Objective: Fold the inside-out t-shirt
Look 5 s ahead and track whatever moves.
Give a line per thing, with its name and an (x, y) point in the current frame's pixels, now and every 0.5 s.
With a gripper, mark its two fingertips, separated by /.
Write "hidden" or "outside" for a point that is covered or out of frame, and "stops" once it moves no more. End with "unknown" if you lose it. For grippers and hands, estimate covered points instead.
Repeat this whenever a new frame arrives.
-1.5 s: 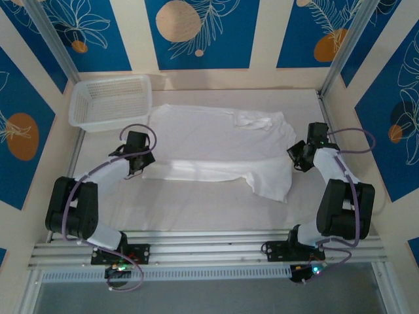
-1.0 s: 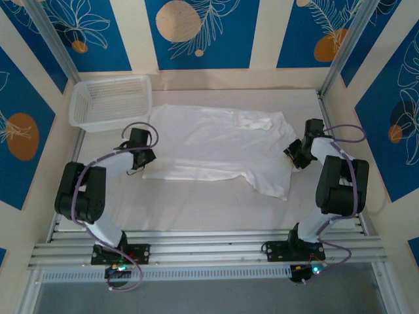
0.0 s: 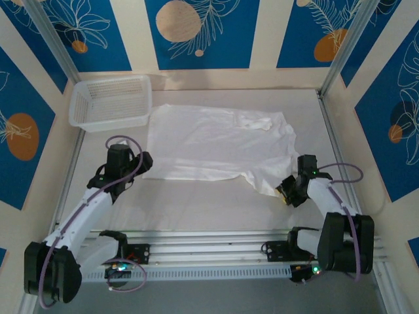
white t-shirt: (223, 146) (221, 143) (220, 141) (220, 140) (219, 141) (218, 143) (215, 149) (212, 160) (209, 171) (209, 172) (212, 169)
robot's left gripper: (134, 164)/(148, 157) (136, 164)/(149, 158) (159, 161)/(161, 160) (155, 168)/(155, 168) (143, 169)/(144, 169) (166, 156)/(166, 156) (162, 174)/(162, 174) (149, 198)/(155, 196) (142, 178)/(156, 175) (142, 181)/(156, 179) (152, 171)/(165, 169)
robot's right gripper: (279, 192)/(283, 197) (275, 131)/(275, 131) (271, 147)/(274, 151) (282, 161)/(286, 167) (294, 166)/(296, 171) (260, 160)/(260, 160) (263, 181)/(263, 182) (269, 183)/(272, 185) (257, 137)/(265, 140) (258, 131)/(258, 131) (260, 100)/(269, 103)

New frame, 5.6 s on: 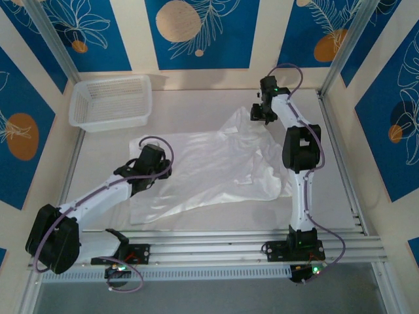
white t-shirt: (212, 169) (212, 169) (212, 169) (221, 168) (221, 167) (221, 167) (220, 167) (220, 168) (220, 173) (221, 176) (221, 177)
robot's left gripper: (153, 167)/(166, 165) (148, 166)/(160, 163) (141, 160)/(153, 156) (141, 145)/(152, 141) (158, 123)/(167, 120) (161, 128)/(168, 127) (155, 131)/(155, 131) (147, 132)/(147, 132) (144, 148)/(144, 148) (142, 149)/(142, 149) (139, 161)/(149, 156)
robot's right gripper: (255, 118)/(264, 119) (256, 126)/(264, 127) (260, 127)/(261, 127) (284, 120)/(285, 121) (277, 124)/(278, 124) (277, 124)/(277, 124) (284, 122)/(284, 123) (278, 122)/(278, 122) (291, 146)/(291, 147) (287, 150)/(287, 150) (282, 154)/(291, 161)

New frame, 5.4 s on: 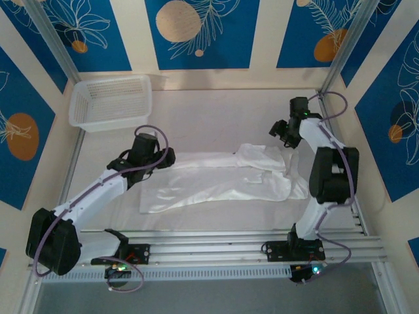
white t-shirt: (221, 178) (221, 178) (221, 179) (221, 179) (221, 179) (221, 179) (217, 177) (212, 173) (207, 169) (202, 169) (202, 169)
robot's left gripper: (153, 157)/(169, 154) (151, 159)/(168, 156) (151, 160)/(168, 157) (157, 162)/(174, 160) (158, 162)/(175, 160) (158, 164)/(175, 163) (176, 158)/(176, 158) (187, 155)/(187, 155) (213, 126)/(213, 126) (204, 129)/(211, 129) (170, 175)/(183, 173)
robot's right gripper: (274, 134)/(286, 142) (276, 145)/(277, 145) (282, 171)/(289, 178) (257, 148)/(270, 154) (248, 163)/(251, 164) (235, 188)/(242, 189) (264, 168)/(264, 169) (263, 174)/(263, 175) (216, 194)/(216, 194) (199, 190)/(201, 190) (234, 208)/(244, 211)

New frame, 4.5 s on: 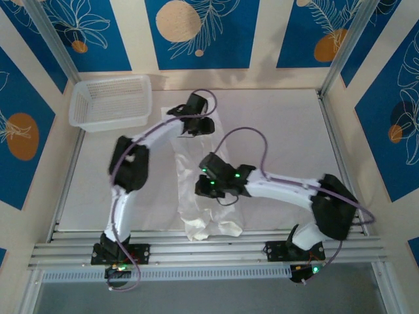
white t-shirt: (202, 169) (202, 169) (202, 169) (202, 168) (202, 168) (203, 169) (204, 165) (201, 152) (200, 146) stops
robot's left gripper: (204, 130)/(211, 129) (171, 174)/(184, 172) (170, 209)/(183, 205) (178, 215)/(190, 209) (186, 210)/(189, 209) (188, 208)/(188, 208) (186, 205)/(186, 205) (171, 150)/(171, 150) (168, 133)/(171, 131) (160, 132)/(175, 124) (173, 163)/(181, 160)
robot's right gripper: (198, 190)/(200, 190) (234, 207)/(244, 210) (232, 213)/(232, 213) (230, 207)/(231, 207) (230, 207)/(230, 207) (231, 207)/(231, 207) (240, 209)/(241, 209) (230, 142)/(230, 142) (218, 113)/(219, 113) (221, 106)/(238, 115) (218, 158)/(228, 162)

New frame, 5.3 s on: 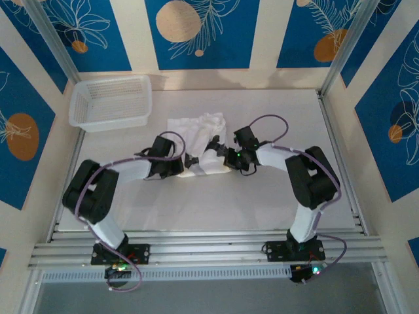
white t-shirt: (199, 146) (211, 184) (211, 184) (211, 184) (211, 183) (213, 176) stops
robot's left gripper: (182, 169)/(182, 169) (169, 209)/(182, 208) (193, 193)/(204, 192) (202, 187)/(202, 187) (195, 156)/(195, 156) (177, 147)/(184, 143) (187, 165)/(187, 165) (204, 156)/(204, 156) (189, 142)/(194, 140) (176, 147)/(187, 143) (175, 155)/(188, 151)
robot's right gripper: (226, 164)/(226, 164) (236, 205)/(248, 207) (236, 168)/(249, 173) (228, 159)/(239, 163) (234, 145)/(234, 145) (231, 131)/(240, 136) (238, 152)/(239, 152) (227, 152)/(227, 152) (222, 136)/(223, 136) (233, 126)/(240, 129) (225, 138)/(230, 139)

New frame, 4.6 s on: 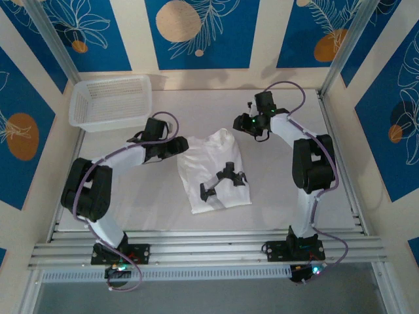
white t-shirt: (213, 172) (213, 173) (211, 171) (209, 168) (208, 165) (211, 165) (211, 142) (210, 149) (211, 169) stops
robot's left gripper: (175, 151)/(187, 146) (177, 154)/(188, 150) (187, 150)/(188, 150) (191, 141)/(191, 141) (194, 137)/(194, 137) (195, 138)/(195, 138) (190, 114)/(190, 114) (184, 160)/(184, 160) (185, 167)/(185, 167) (187, 161)/(188, 161) (176, 150)/(187, 150)
robot's right gripper: (234, 127)/(242, 130) (224, 138)/(229, 139) (224, 139)/(229, 141) (241, 132)/(249, 136) (229, 139)/(237, 143) (232, 140)/(232, 141) (232, 112)/(232, 112) (237, 154)/(237, 154) (242, 165)/(242, 165) (239, 156)/(239, 156) (237, 143)/(246, 145)

